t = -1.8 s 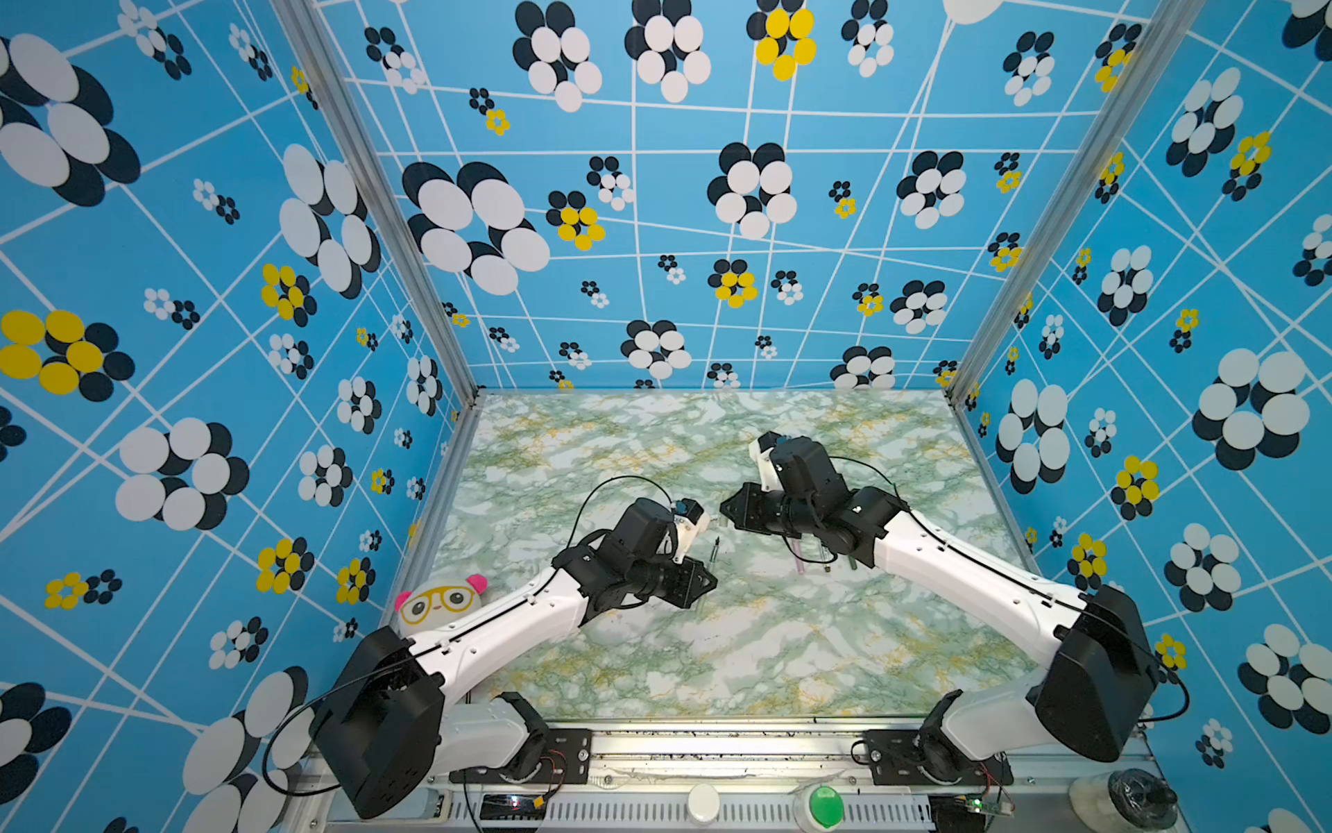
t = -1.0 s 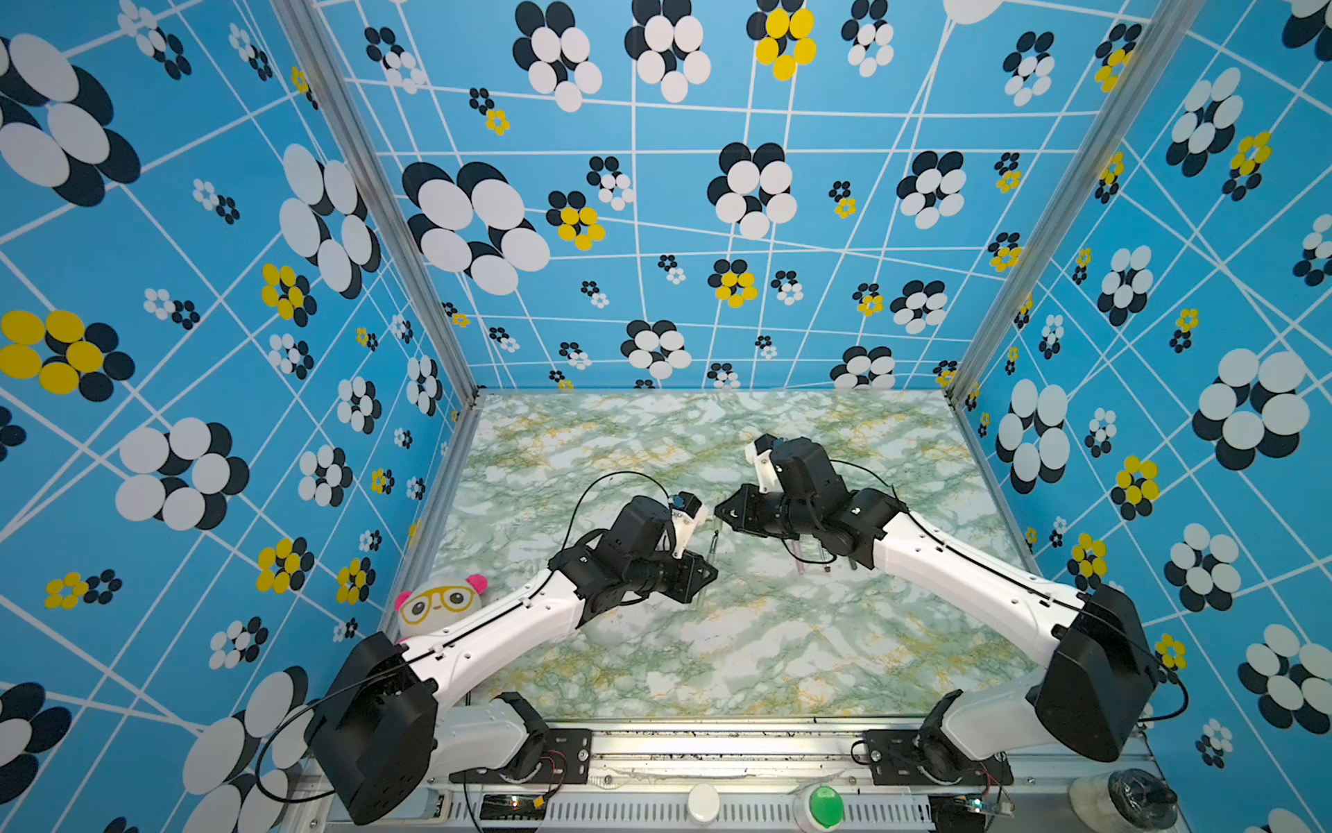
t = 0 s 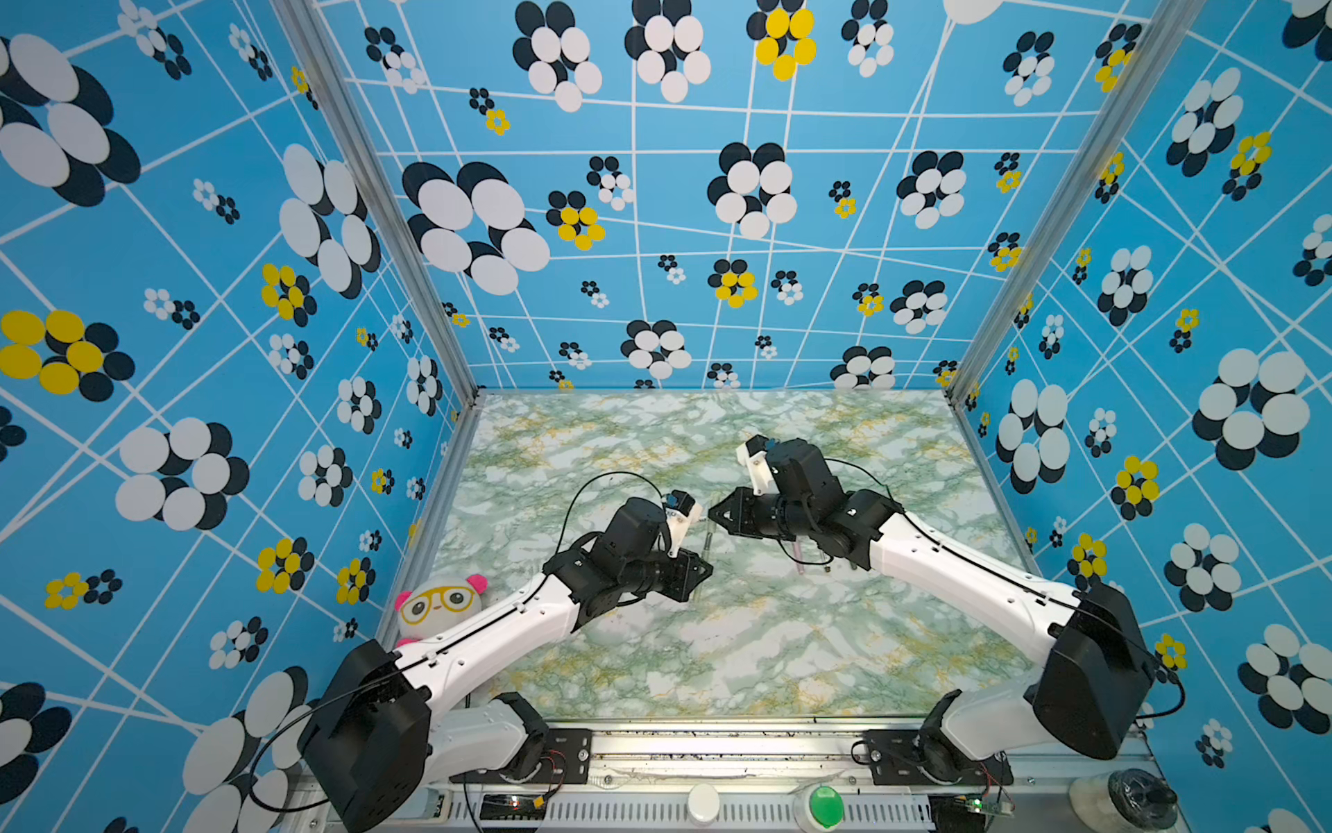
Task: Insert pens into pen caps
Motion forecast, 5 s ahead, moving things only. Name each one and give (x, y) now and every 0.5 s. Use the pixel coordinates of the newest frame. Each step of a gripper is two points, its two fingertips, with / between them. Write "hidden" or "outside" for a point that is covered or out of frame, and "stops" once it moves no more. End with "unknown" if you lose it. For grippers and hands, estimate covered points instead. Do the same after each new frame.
light green pen: (703, 550) (698, 548) (696, 544) (694, 540) (691, 537) (687, 533) (687, 524) (689, 519) (698, 513) (708, 506) (737, 514)
light green pen cap: (710, 523) (706, 521) (703, 519) (698, 522) (695, 521) (689, 516) (689, 507) (691, 502) (700, 494) (710, 485) (737, 494)
robot's left gripper: (706, 568)/(711, 570) (701, 566)/(706, 568) (699, 560)/(704, 562) (698, 552)/(703, 554) (695, 548)/(701, 550) (690, 543)/(695, 545) (690, 529)/(695, 530) (690, 528)/(695, 529) (705, 520)/(710, 522) (711, 521)/(716, 523) (737, 527)/(743, 528)
robot's right gripper: (710, 514)/(714, 515) (705, 514)/(709, 515) (702, 508)/(706, 509) (697, 518)/(701, 518) (696, 515)/(699, 515) (688, 514)/(692, 514) (687, 503)/(690, 503) (687, 501)/(691, 502) (705, 488)/(709, 488) (734, 483)/(745, 484) (787, 476)/(801, 481)

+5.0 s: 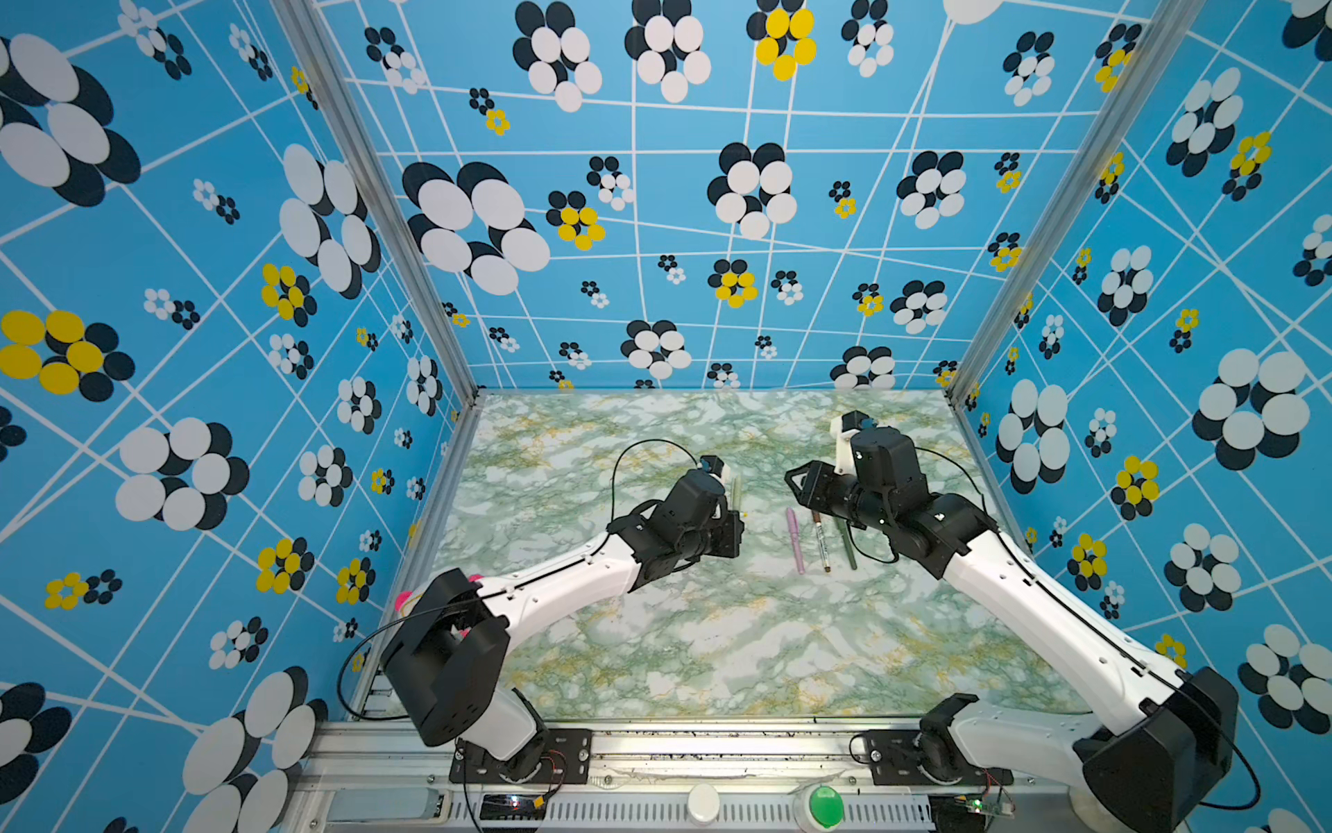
light green pen: (737, 514) hidden hidden hidden hidden hidden hidden hidden hidden hidden (772, 544)
light green pen cap: (737, 494) hidden hidden hidden hidden hidden hidden hidden hidden hidden (772, 519)
robot's left gripper: (737, 527)/(743, 528) (765, 545)/(772, 545) (773, 545)/(780, 545) (774, 540)/(781, 540) (772, 542)/(779, 542) (770, 546)/(776, 546) (768, 546)/(777, 546) (767, 546)/(779, 546) (770, 546)/(776, 546) (760, 548)/(778, 549) (739, 504)/(767, 503)
robot's right gripper: (787, 476)/(801, 481) (818, 488)/(833, 495) (833, 492)/(848, 499) (838, 494)/(853, 502) (840, 500)/(855, 508) (840, 492)/(855, 501) (840, 491)/(854, 500) (840, 492)/(854, 500) (840, 492)/(854, 501) (840, 492)/(854, 501) (829, 493)/(848, 502)

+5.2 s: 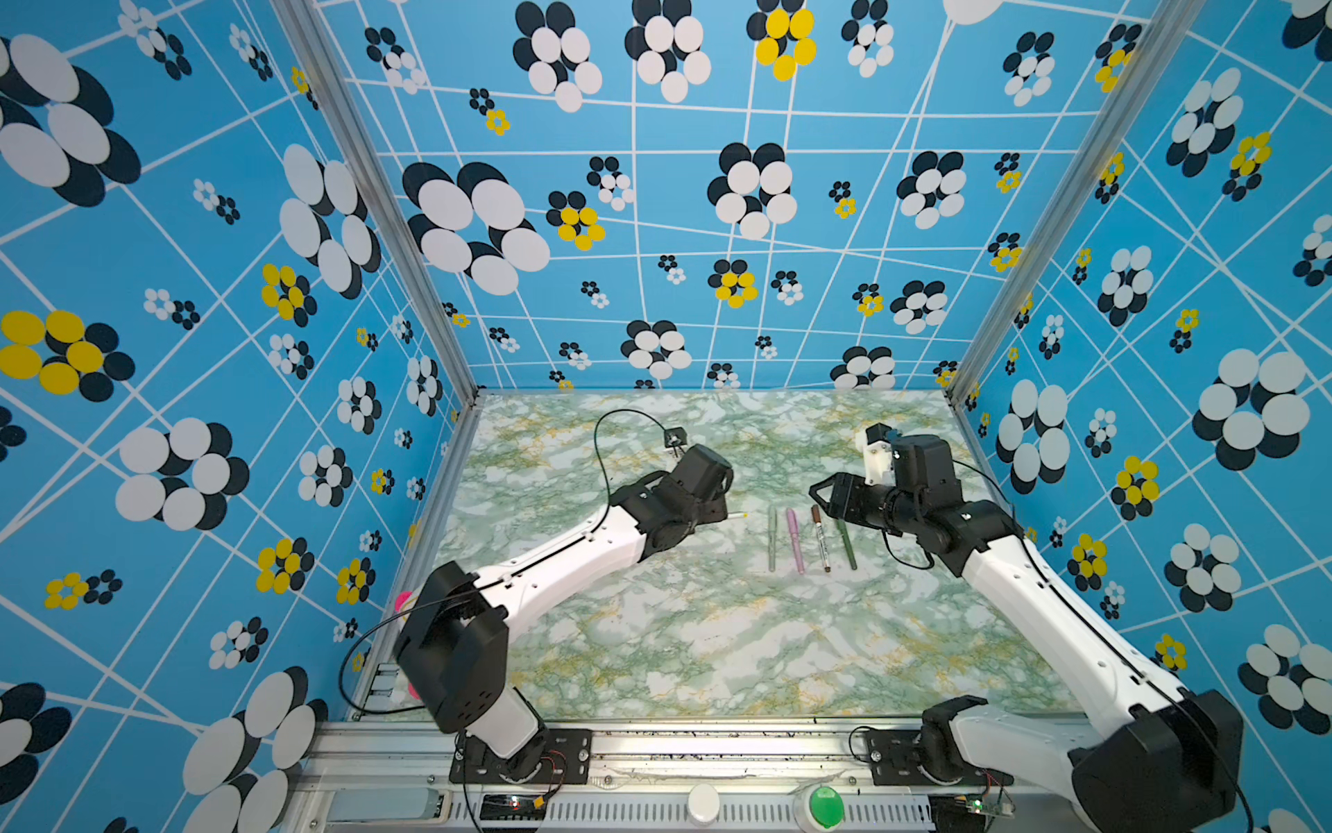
white pen: (712, 519) (712, 519) (712, 519) (712, 519) (712, 521) (712, 525) (710, 528) (686, 483) (676, 483) (670, 485) (670, 492)
robot's left gripper: (681, 497)/(718, 492) (586, 545)/(630, 524) (575, 562)/(612, 535) (574, 569)/(610, 540) (575, 572)/(611, 543) (573, 570)/(610, 540) (569, 572)/(607, 543) (597, 557)/(633, 541) (641, 526)/(667, 519) (663, 519)/(683, 514) (673, 509)/(683, 506)
robot's right gripper: (811, 491)/(834, 497) (730, 502)/(761, 489) (701, 520)/(723, 499) (697, 527)/(716, 506) (697, 524)/(709, 510) (700, 521)/(703, 517) (699, 518)/(702, 517) (675, 455)/(677, 454) (667, 474)/(670, 474) stops

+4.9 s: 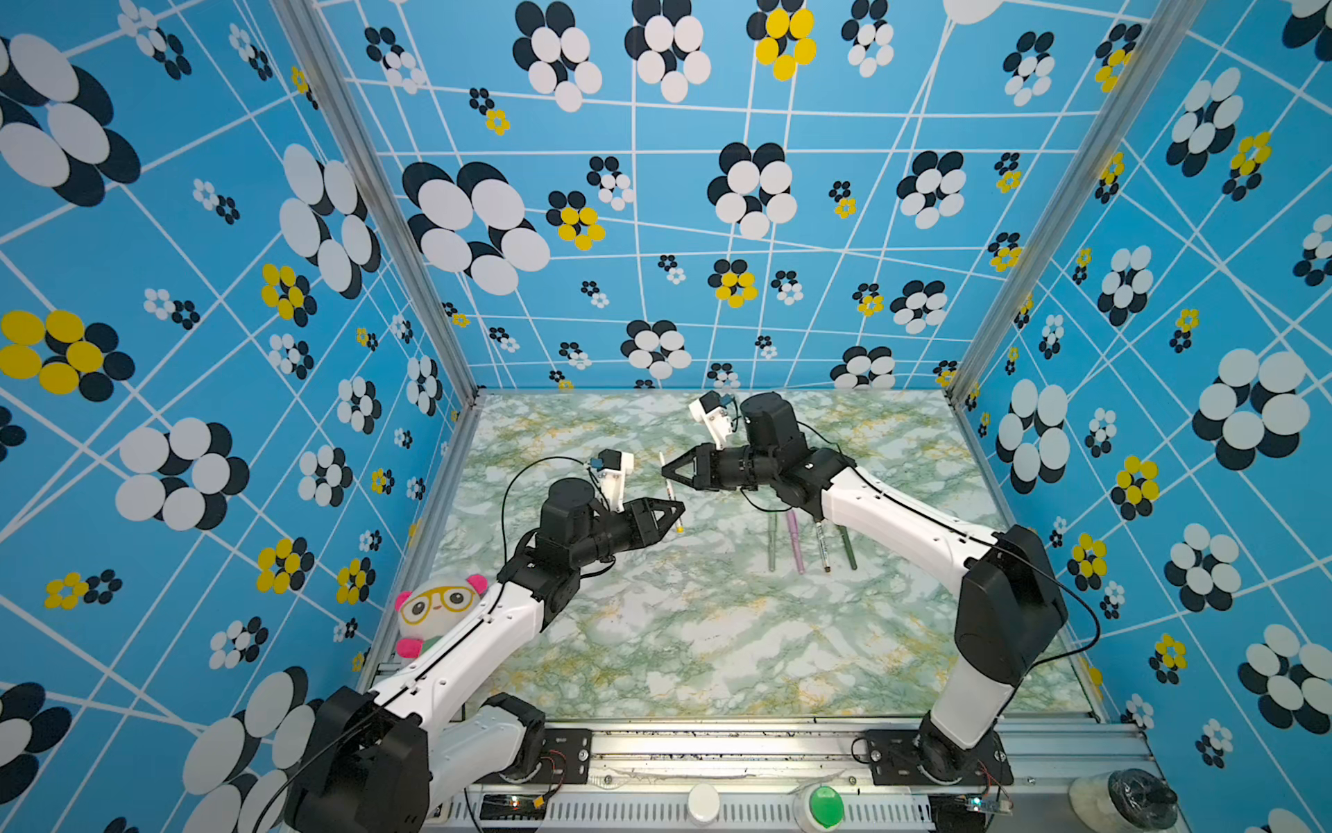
white pen: (670, 491) (668, 494) (666, 496) (595, 516) (544, 539) (541, 548) stops
robot's left gripper: (673, 510)/(684, 507) (674, 506)/(682, 504) (674, 506)/(678, 505) (602, 529)/(607, 527) (554, 553)/(560, 550) (552, 560)/(558, 557) stops
robot's right gripper: (663, 471)/(665, 471) (662, 472)/(664, 473) (660, 473)/(663, 473) (653, 470)/(667, 468) (610, 537)/(622, 520) (606, 567)/(612, 546) (604, 565)/(609, 543) (593, 560)/(600, 532) (598, 565)/(606, 536) (603, 560)/(609, 543) (599, 568)/(602, 557)

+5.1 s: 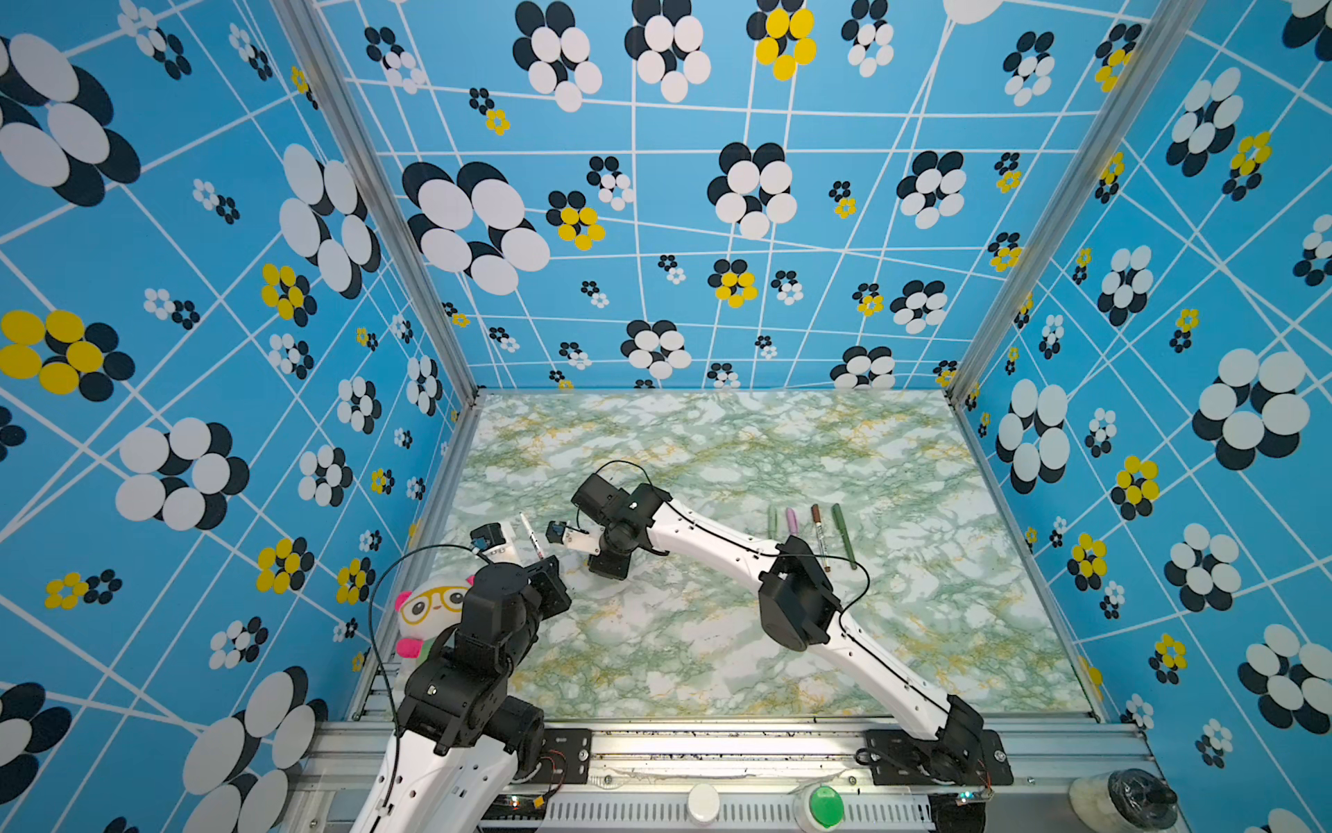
white pen: (537, 552) (537, 552) (537, 552) (537, 552) (574, 544) (647, 537) (687, 529) stops
robot's left gripper: (550, 563)/(556, 560) (549, 564)/(555, 561) (549, 564)/(555, 561) (549, 564)/(555, 561) (577, 556)/(583, 554) (658, 556)/(663, 556) (696, 546)/(701, 546) stops
robot's right gripper: (598, 571)/(600, 561) (594, 578)/(598, 560) (588, 575)/(591, 565) (587, 570)/(589, 566) (629, 523)/(632, 521) (677, 460)/(681, 460) (689, 458)/(692, 459) (689, 463)/(692, 464) (685, 467)/(688, 469) stops

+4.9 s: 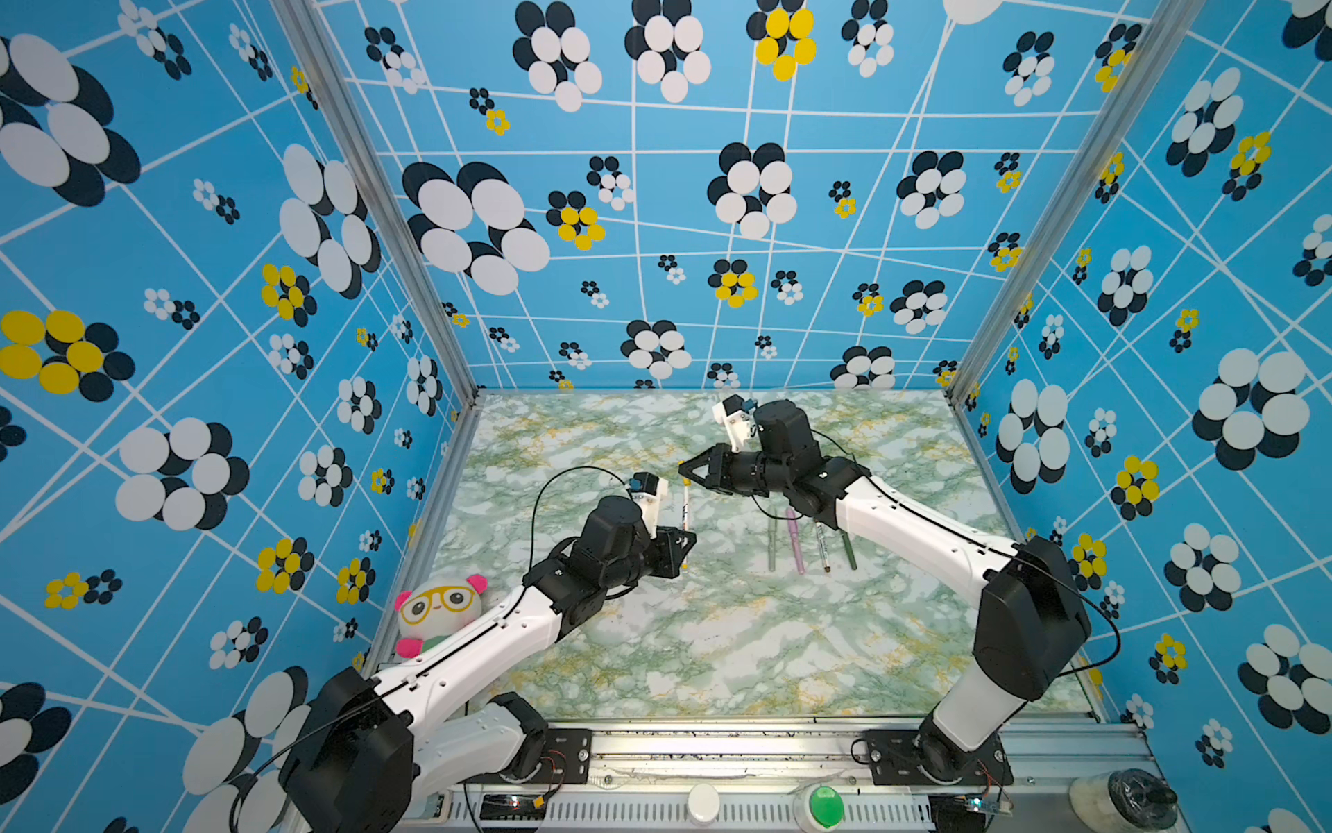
white pen: (685, 523) (681, 523) (681, 523) (681, 521) (679, 520) (678, 519) (676, 519) (676, 515) (676, 512) (678, 494) (681, 485)
yellow pen cap: (685, 479) (679, 483) (679, 481) (677, 474) (676, 474) (675, 475) (674, 477) (674, 479) (674, 475) (679, 457) (685, 450)
robot's left gripper: (690, 538)/(695, 539) (687, 535)/(693, 536) (686, 535)/(691, 535) (687, 533)/(692, 534) (687, 533)/(692, 533) (686, 529)/(691, 529) (684, 531)/(689, 531) (684, 524)/(689, 524) (683, 515)/(688, 515) (681, 498)/(687, 499) (684, 492)/(689, 493)

